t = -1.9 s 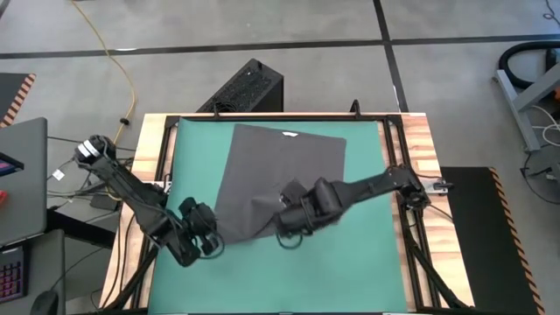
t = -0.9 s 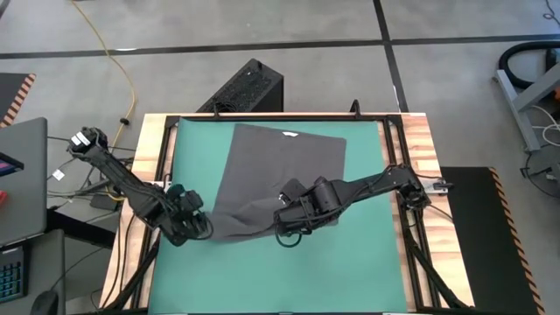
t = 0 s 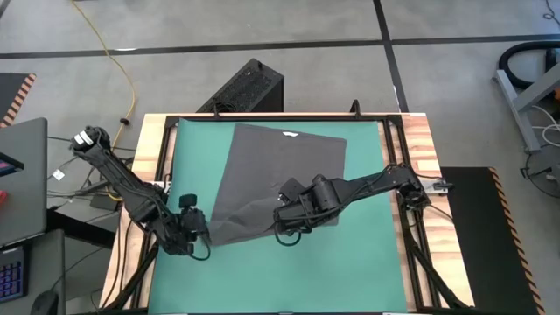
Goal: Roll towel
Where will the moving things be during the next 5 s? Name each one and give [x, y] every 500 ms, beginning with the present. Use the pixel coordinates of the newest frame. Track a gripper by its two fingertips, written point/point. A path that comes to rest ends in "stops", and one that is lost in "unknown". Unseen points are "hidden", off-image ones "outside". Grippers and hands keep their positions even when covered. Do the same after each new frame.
robot's left gripper: [207, 223]/[207, 232] [210, 221]/[208, 230] [221, 241]/[219, 249] [219, 246]/[217, 254] [217, 242]/[214, 249] [217, 242]/[216, 246] [219, 243]/[219, 243] [221, 228]/[221, 228] [210, 187]/[210, 187] [212, 189]/[212, 189] [211, 171]/[211, 171]
robot's right gripper: [296, 202]/[296, 201] [296, 202]/[296, 201] [296, 203]/[296, 202] [296, 202]/[296, 202] [296, 202]/[296, 201] [296, 203]/[296, 202] [296, 203]/[296, 202] [297, 208]/[298, 208] [305, 223]/[306, 223] [328, 267]/[329, 266] [313, 205]/[313, 205]

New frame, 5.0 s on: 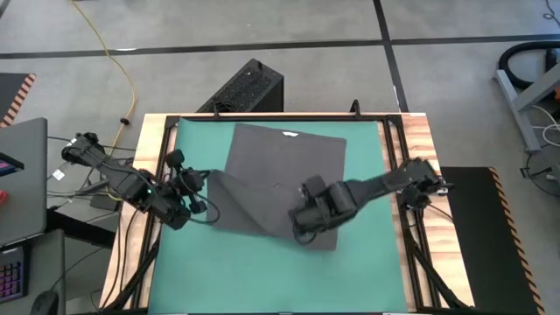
dark grey towel: [279, 187] [281, 182] [282, 176] stops
robot's left gripper: [211, 171]/[211, 171] [224, 158]/[224, 158] [230, 139]/[230, 139] [230, 137]/[230, 137] [228, 130]/[228, 130] [239, 126]/[239, 126] [241, 123]/[241, 123] [243, 124]/[244, 125] [251, 134]/[252, 139] [251, 149]/[251, 149] [257, 147]/[257, 147]
robot's right gripper: [313, 205]/[313, 205] [339, 170]/[339, 170] [340, 149]/[341, 149] [335, 144]/[336, 144] [337, 139]/[337, 139] [342, 135]/[342, 135] [339, 136]/[339, 135] [336, 139]/[340, 136] [329, 140]/[337, 134] [309, 148]/[314, 143] [311, 150]/[311, 150]

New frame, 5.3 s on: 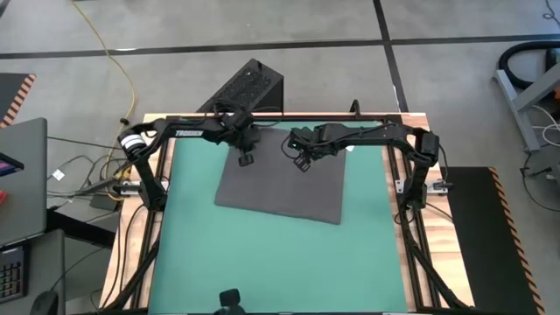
dark grey towel: [283, 172] [283, 172] [283, 172] [283, 172] [283, 172] [283, 172] [283, 172] [282, 174] [282, 183] [283, 193] [286, 194]
robot's left gripper: [254, 145]/[254, 145] [251, 119]/[251, 119] [246, 137]/[246, 137] [243, 173]/[243, 173] [244, 193]/[244, 193] [241, 198]/[241, 198] [238, 204]/[238, 204] [238, 207]/[238, 207] [234, 225]/[234, 225] [235, 231]/[235, 231] [242, 228]/[242, 228]
robot's right gripper: [311, 150]/[312, 149] [313, 152]/[314, 151] [306, 171]/[307, 171] [317, 203]/[318, 202] [318, 213]/[319, 212] [318, 223]/[319, 222] [318, 225]/[318, 225] [316, 211]/[316, 210] [323, 232]/[324, 232] [326, 238]/[327, 237] [326, 247]/[329, 243]

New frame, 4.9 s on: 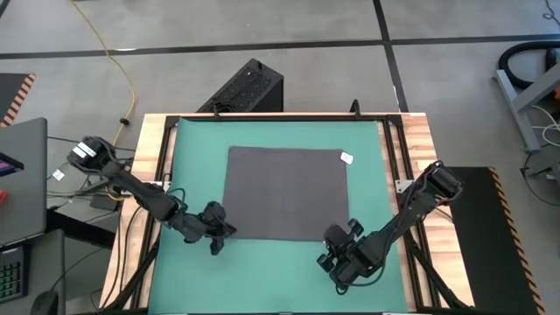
robot's left gripper: [238, 231]/[238, 231] [247, 222]/[247, 222] [255, 220]/[255, 220] [272, 231]/[272, 231] [277, 232]/[277, 232] [274, 231]/[274, 231] [270, 235]/[270, 235] [275, 241]/[275, 242] [280, 240]/[280, 240] stops
robot's right gripper: [325, 239]/[327, 237] [341, 250]/[346, 236] [340, 254]/[344, 239] [340, 248]/[343, 234] [344, 247]/[346, 235] [345, 244]/[345, 243] [339, 244]/[339, 244] [335, 240]/[335, 240] stops

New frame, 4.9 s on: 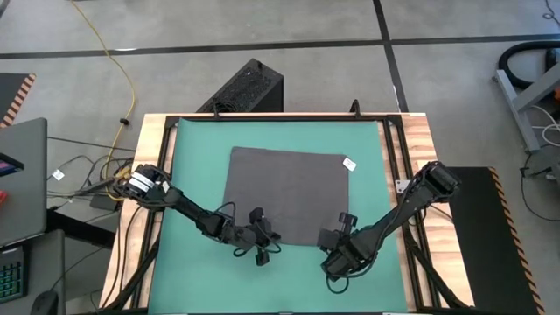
dark grey towel: [286, 197] [284, 196] [278, 195] stops
robot's left gripper: [281, 237]/[281, 237] [281, 244]/[281, 244] [281, 244]/[281, 244] [281, 243]/[281, 243] [281, 245]/[281, 245] [270, 244]/[270, 244] [246, 235]/[246, 235] [241, 231]/[241, 231] [241, 229]/[241, 229] stops
robot's right gripper: [332, 239]/[332, 239] [332, 240]/[332, 240] [291, 222]/[291, 222] [267, 212]/[267, 212] [262, 221]/[262, 221] [266, 219]/[266, 213] [262, 231]/[259, 216] [257, 230]/[254, 218] stops

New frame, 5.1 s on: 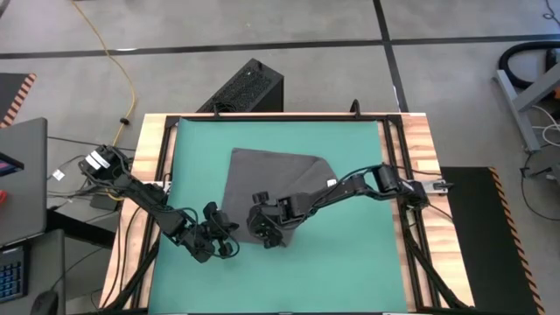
dark grey towel: [275, 195] [275, 195] [273, 196] [271, 197] [268, 198] [265, 201] [262, 202] [260, 203] stops
robot's left gripper: [241, 226]/[241, 226] [240, 226]/[240, 226] [240, 226]/[240, 226] [240, 226]/[240, 226] [242, 236]/[242, 236] [245, 241]/[245, 241] [245, 240]/[245, 240] [245, 240]/[245, 240] [245, 240]/[245, 240] [222, 238]/[222, 238] [222, 238]/[222, 238]
robot's right gripper: [254, 229]/[252, 218] [257, 229]/[254, 219] [258, 225]/[257, 221] [258, 221]/[258, 221] [247, 222]/[247, 221] [234, 226]/[234, 225] [233, 241]/[233, 240] [227, 242]/[227, 242] [228, 242]/[228, 241] [229, 242]/[229, 241] [225, 246]/[225, 246]

